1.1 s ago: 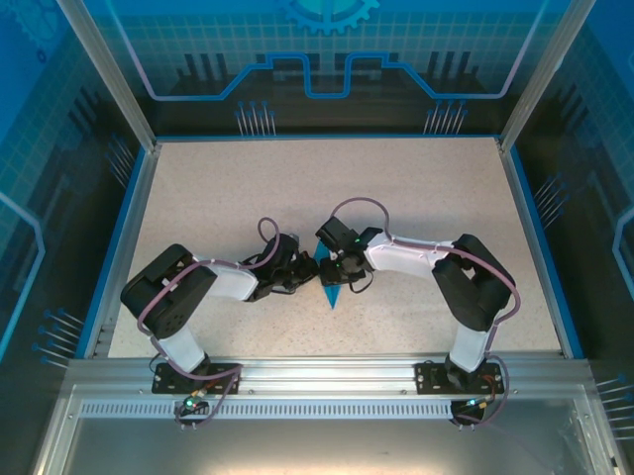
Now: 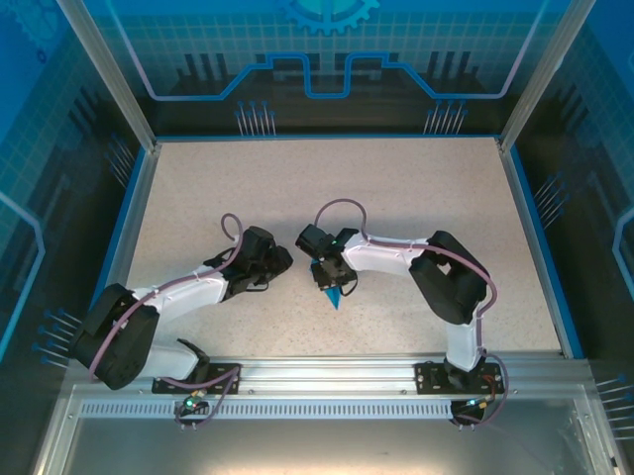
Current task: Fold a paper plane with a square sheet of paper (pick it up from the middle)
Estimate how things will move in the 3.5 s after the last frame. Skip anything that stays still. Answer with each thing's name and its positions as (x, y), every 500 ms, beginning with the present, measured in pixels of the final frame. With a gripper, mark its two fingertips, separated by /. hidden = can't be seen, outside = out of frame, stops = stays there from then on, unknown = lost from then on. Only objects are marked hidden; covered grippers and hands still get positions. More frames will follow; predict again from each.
blue paper plane: (328, 274) (329, 256) (331, 238) (332, 226) stops
robot's left gripper: (275, 267)/(286, 259) (264, 273)/(278, 264) (260, 275)/(275, 265) (258, 277)/(275, 266) (250, 264)/(270, 252) (204, 238)/(238, 223) (178, 241)/(213, 230) (194, 231)/(228, 228)
robot's right gripper: (329, 282)/(333, 281) (333, 241)/(336, 241) (334, 235)/(336, 235) (334, 238)/(338, 237) (329, 221)/(350, 216) (401, 201)/(438, 204) (438, 228)/(474, 234) (420, 222)/(455, 221)

